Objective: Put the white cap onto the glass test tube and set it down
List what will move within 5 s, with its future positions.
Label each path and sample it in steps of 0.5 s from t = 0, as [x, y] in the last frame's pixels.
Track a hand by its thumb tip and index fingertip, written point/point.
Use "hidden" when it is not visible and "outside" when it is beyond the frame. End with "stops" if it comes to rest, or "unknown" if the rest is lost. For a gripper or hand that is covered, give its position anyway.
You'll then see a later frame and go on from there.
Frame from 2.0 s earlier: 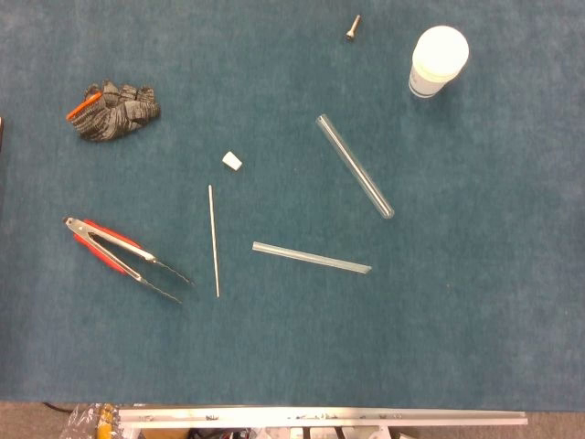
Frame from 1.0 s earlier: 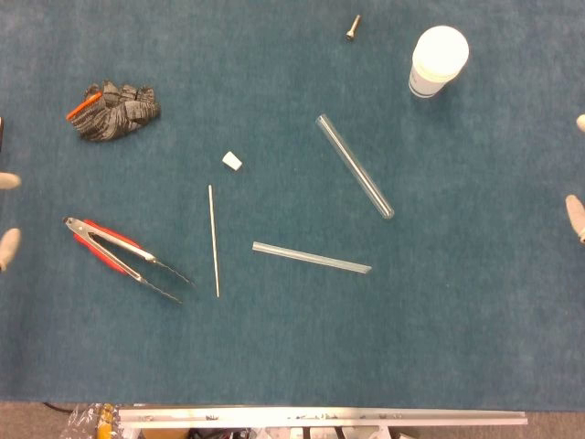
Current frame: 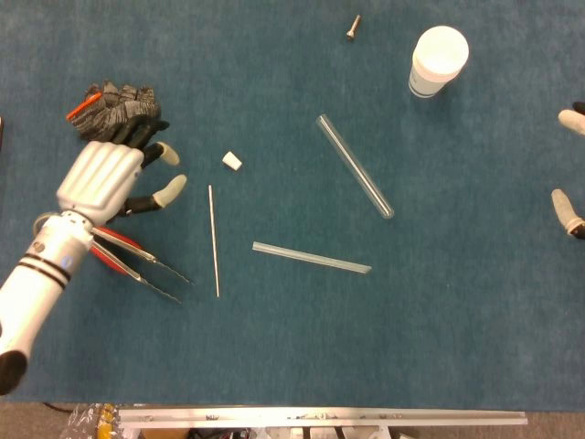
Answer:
white cap: [232, 161] [232, 161] [232, 161] [231, 159] [232, 157] [234, 159] [235, 159] [238, 162] [241, 164] stops
left robot hand: [184, 177]/[176, 163] [218, 168]/[213, 146] [226, 169]/[217, 151] [234, 167]/[226, 150] [237, 166]/[228, 149] [235, 166]/[225, 149] [239, 169]/[228, 152] [243, 173]/[233, 155] [249, 180]/[240, 161] [254, 183]/[245, 162] [241, 183]/[233, 150]
right robot hand: [556, 190]/[559, 115] [563, 187]/[568, 112] [570, 186]/[576, 111] [578, 187]/[583, 111] [581, 187]/[583, 112] [583, 189]/[583, 114] outside outside outside outside outside

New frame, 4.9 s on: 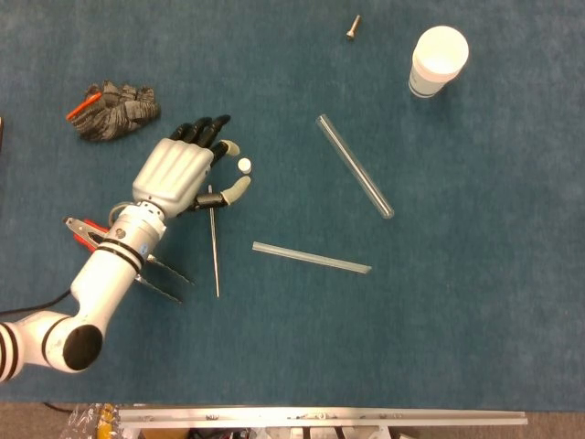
glass test tube: [356, 166] [356, 166] [356, 166] [356, 166] [356, 166] [356, 166] [356, 166] [356, 166] [351, 169] [344, 173] [335, 180]
left robot hand: [248, 178]/[238, 153] [213, 202]/[217, 138] [184, 237]/[196, 166] [167, 257]/[179, 185] [163, 262]/[173, 189] [164, 266]/[174, 194] [160, 266]/[170, 194] [153, 265]/[161, 193] [146, 265]/[153, 192] [139, 265]/[144, 191] [134, 264]/[137, 190]
right robot hand: outside [560, 199]/[558, 126] [488, 186]/[479, 140] [415, 184]/[396, 147] [384, 192]/[394, 155] [366, 189]/[393, 153] [350, 184]/[376, 148] [335, 183]/[359, 144] [320, 182]/[342, 143] [309, 189]/[327, 148] [307, 179]/[314, 152]

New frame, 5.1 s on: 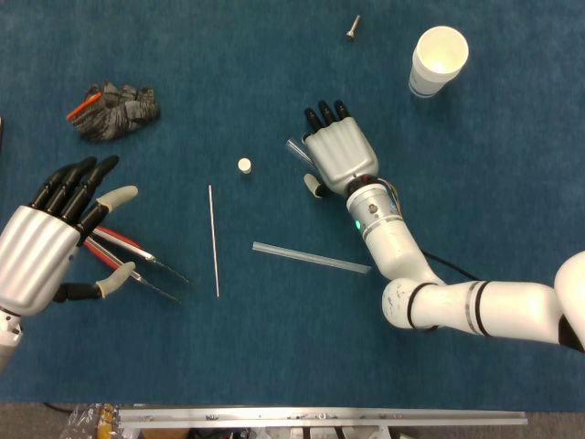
glass test tube: [334, 181] [328, 186] [318, 196] [312, 202] [312, 203] [312, 203] [312, 203] [312, 203] [312, 203] [313, 202] [315, 198]
left robot hand: [133, 263]/[136, 189] [131, 265]/[133, 191] [128, 266]/[129, 191] [127, 270]/[129, 194] [131, 274]/[134, 197] [140, 277]/[143, 201] stops
right robot hand: [307, 177]/[311, 153] [300, 170]/[298, 154] [283, 174]/[278, 161] [281, 187]/[278, 177] [302, 210]/[296, 195] [331, 223]/[313, 194] [334, 224]/[315, 191] [325, 225]/[314, 190] [324, 224]/[317, 191] [325, 221]/[321, 192] [325, 209]/[323, 189]

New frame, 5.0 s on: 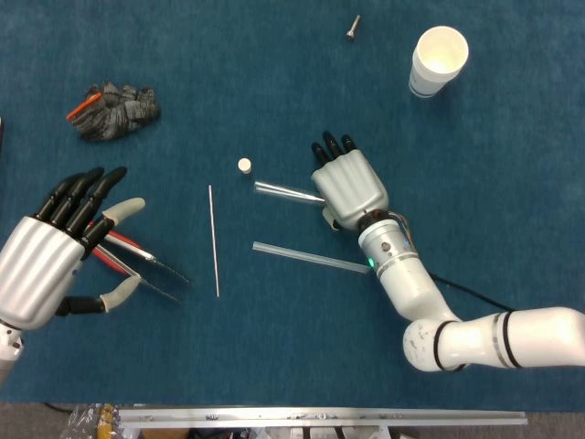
glass test tube: [315, 198] [345, 190] [344, 194] [345, 204] [345, 205] [344, 201] [347, 200] [349, 200] [347, 198] [355, 173] [392, 135]
left robot hand: [139, 276]/[144, 202] [145, 279]/[151, 204] [144, 281]/[148, 206] [141, 283]/[145, 207] [138, 284]/[142, 208] [137, 284]/[140, 208] [139, 285]/[143, 209] [140, 286]/[143, 209] [141, 286]/[144, 209] [132, 270]/[134, 193] [133, 235]/[154, 167]
right robot hand: [325, 209]/[323, 189] [356, 199]/[349, 181] [354, 199]/[346, 182] [348, 210]/[336, 188] [341, 215]/[327, 194] [336, 213]/[324, 195] [337, 213]/[328, 196] [338, 214]/[330, 198] [337, 212]/[329, 196] [349, 185]/[338, 171] [389, 145]/[378, 131]

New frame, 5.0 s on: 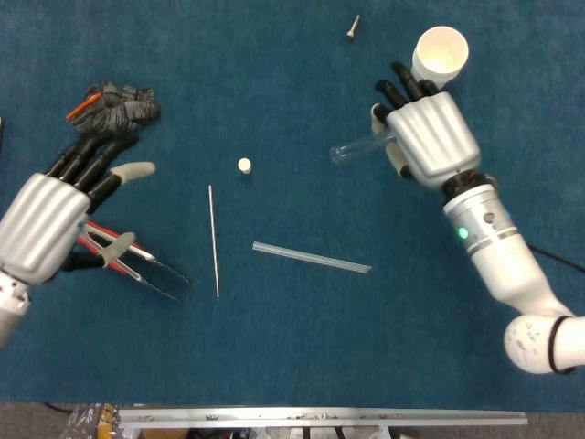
white cap: [244, 166] [244, 166] [244, 166] [244, 166] [244, 166] [244, 166] [244, 166] [245, 166] [228, 161] [162, 134] [122, 114]
glass test tube: [392, 135] [426, 120] [445, 116] [453, 116] [459, 120] [462, 122] [464, 123] [469, 123] [456, 122] [396, 139] [339, 156]
left robot hand: [133, 235]/[154, 167] [182, 209]/[205, 162] [220, 187]/[235, 154] [237, 178]/[248, 152] [240, 174]/[250, 151] [241, 175]/[247, 157] [243, 173]/[249, 157] [244, 174]/[249, 160] [228, 168]/[231, 154] [163, 142]/[166, 127] [122, 124]/[122, 104]
right robot hand: [389, 145]/[378, 131] [421, 132]/[409, 116] [439, 128]/[427, 112] [446, 128]/[434, 113] [450, 131]/[438, 116] [452, 132]/[440, 118] [454, 134]/[442, 120] [458, 133]/[446, 119] [444, 132]/[433, 117] [381, 145]/[370, 131] [328, 161]/[316, 147]

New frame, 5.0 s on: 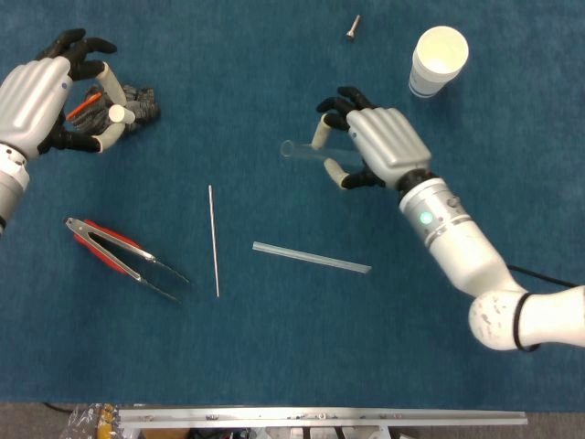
white cap: [122, 114] [133, 113] [144, 114] [154, 121] [171, 125] [180, 126] [182, 125] [180, 125] [176, 123] [179, 126] [184, 129]
glass test tube: [339, 156] [310, 150] [277, 149] [252, 149] [241, 146] [235, 145] [234, 145] stops
left robot hand: [122, 124]/[122, 104] [133, 122]/[136, 104] [144, 123]/[145, 104] [154, 129]/[154, 111] [171, 134]/[173, 114] [180, 134]/[182, 116] [182, 134]/[184, 115] [180, 134]/[182, 115] [176, 132]/[177, 112] [178, 135]/[179, 116] [184, 137]/[185, 119]
right robot hand: [328, 161]/[316, 147] [301, 151]/[290, 137] [268, 152]/[257, 139] [244, 152]/[233, 138] [233, 149]/[223, 135] [228, 150]/[218, 136] [227, 149]/[216, 135] [225, 151]/[215, 137] stops

